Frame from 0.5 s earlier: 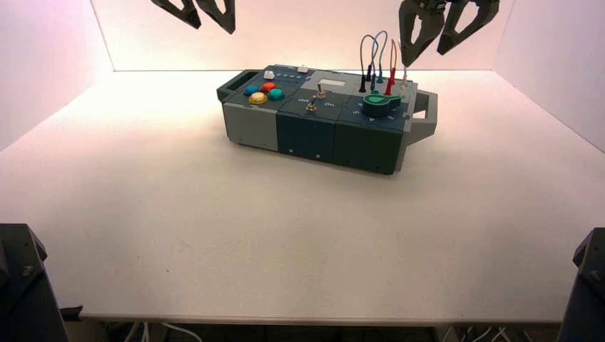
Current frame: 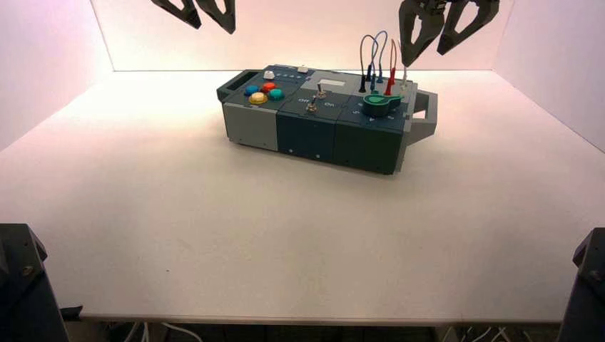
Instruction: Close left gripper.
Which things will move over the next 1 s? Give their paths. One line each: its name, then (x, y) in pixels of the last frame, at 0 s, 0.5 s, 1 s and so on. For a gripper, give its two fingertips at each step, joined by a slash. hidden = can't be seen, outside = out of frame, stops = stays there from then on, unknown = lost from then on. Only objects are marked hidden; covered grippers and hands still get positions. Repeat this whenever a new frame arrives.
robot's left gripper: (185, 18)/(240, 27) (187, 20)/(242, 28) (211, 31)/(212, 31)

